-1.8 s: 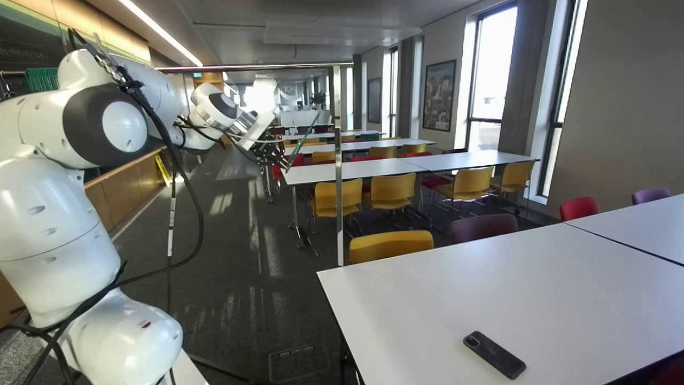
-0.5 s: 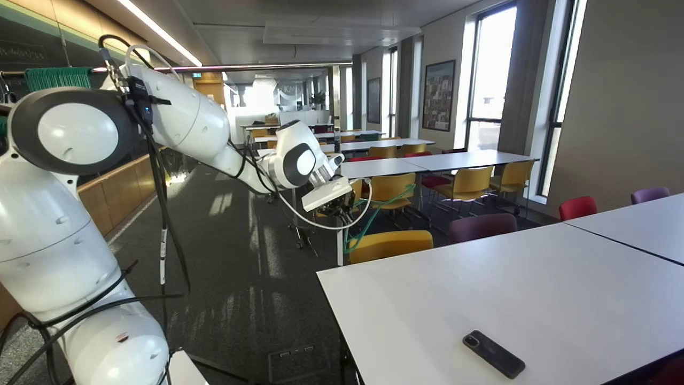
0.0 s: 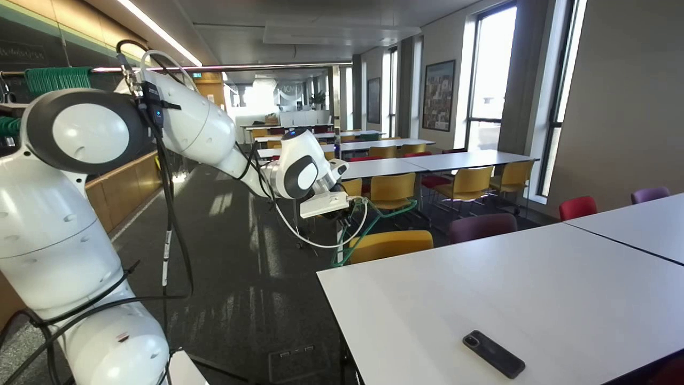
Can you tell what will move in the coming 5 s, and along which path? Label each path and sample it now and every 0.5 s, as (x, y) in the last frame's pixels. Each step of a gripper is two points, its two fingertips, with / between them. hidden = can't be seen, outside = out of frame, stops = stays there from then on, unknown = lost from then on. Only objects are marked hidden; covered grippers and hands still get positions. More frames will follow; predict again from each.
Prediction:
green plastic hanger: (366, 230) (352, 243) (358, 241) (358, 242) (354, 245) (368, 267) (380, 287) (386, 300) (385, 312) (383, 325) (383, 330)
gripper: (350, 224)/(347, 224) (332, 241)/(329, 241) (333, 245)/(330, 245) (335, 244)/(332, 245) (331, 245)/(328, 246) (343, 270)/(341, 270) (357, 287)/(354, 287) (363, 302)/(361, 302) (364, 308)/(361, 309) (364, 318)/(361, 319) (367, 314)/(357, 315)

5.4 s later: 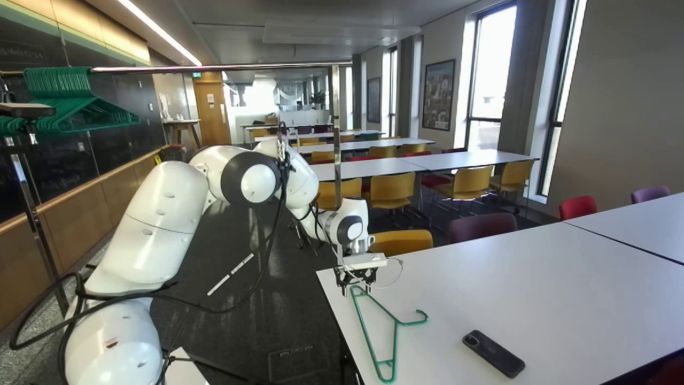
gripper: (367, 294)/(348, 297) (351, 249)/(327, 253) (329, 232)/(307, 235) (303, 235)/(279, 235) (303, 237)/(279, 237) (303, 237)/(279, 237) (303, 237)/(279, 237) (315, 245)/(291, 245) (337, 260)/(312, 257) (338, 261)/(313, 257) (351, 275)/(326, 273)

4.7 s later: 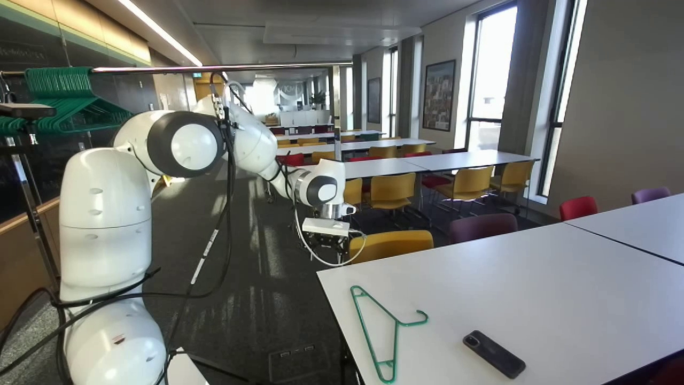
gripper: (339, 264)/(314, 260) (363, 289)/(338, 287) (369, 300)/(343, 298) (368, 300)/(342, 298) (362, 302)/(337, 306) (362, 307)/(339, 313) (368, 312)/(344, 317) (371, 316)/(346, 319) (373, 320)/(349, 322) (365, 321)/(356, 321) (360, 321)/(358, 321)

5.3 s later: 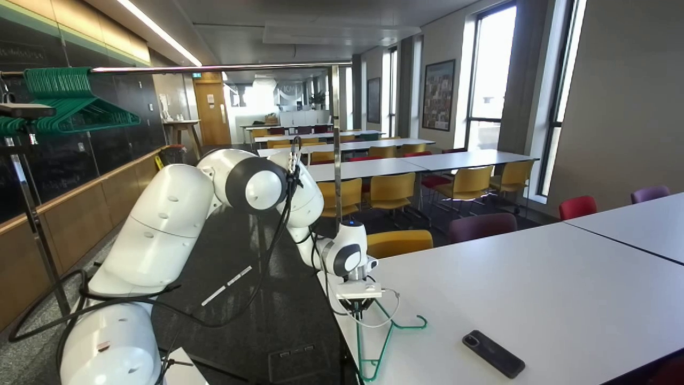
green plastic hanger: (381, 330) (363, 293) (358, 253) (347, 225) (335, 200) (324, 180) (316, 154) (306, 131) (299, 117) (297, 109) (298, 101)
gripper: (360, 319)/(357, 319) (344, 288)/(341, 288) (336, 252)/(333, 254) (337, 222)/(335, 224) (331, 201)/(330, 203) (321, 184)/(320, 187) (314, 162)/(314, 164) (308, 143)/(308, 146) (301, 128)/(301, 130) stops

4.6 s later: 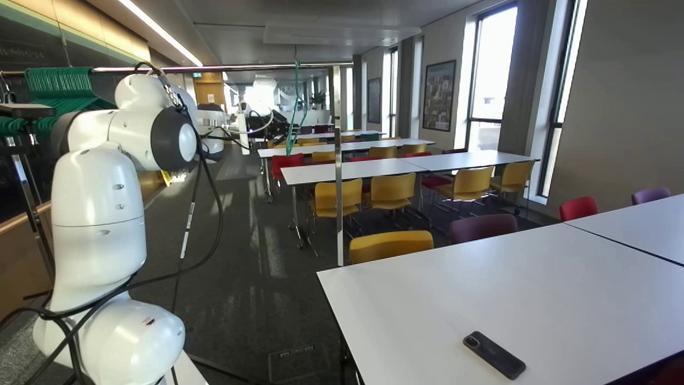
green plastic hanger: (296, 107) (299, 99) (311, 80) (315, 85) (308, 90) (302, 96) (302, 100) (300, 102) (295, 102) (288, 102) (299, 101)
gripper: (301, 127)/(301, 130) (304, 117)/(304, 120) (317, 98)/(318, 101) (324, 101)/(324, 103) (307, 101)/(307, 103) (305, 107)/(305, 110) (302, 112)/(302, 114) (302, 120)/(302, 123) (295, 122)/(293, 137) (283, 120)/(277, 141) (286, 77)/(285, 101)

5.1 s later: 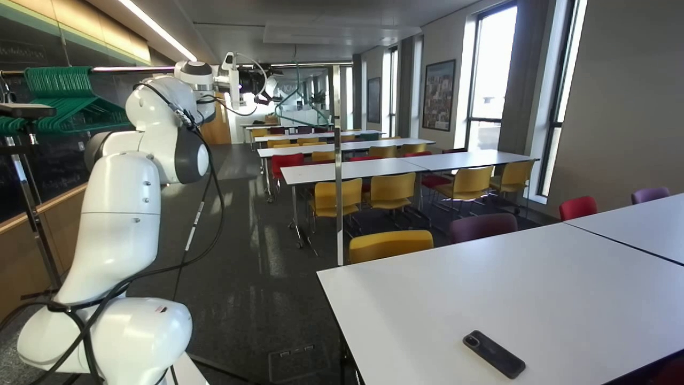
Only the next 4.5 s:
green plastic hanger: (301, 101) (304, 101) (284, 101) (299, 102) (295, 102) (296, 101) (300, 101) (297, 102) stops
gripper: (284, 75)/(283, 98) (279, 117)/(269, 132) (272, 165)/(255, 173) (268, 176)/(250, 184) (269, 179)/(252, 189) (269, 181)/(252, 191) (262, 190)/(241, 195) (251, 226)/(228, 225) (239, 245)/(216, 243) (232, 251)/(208, 247)

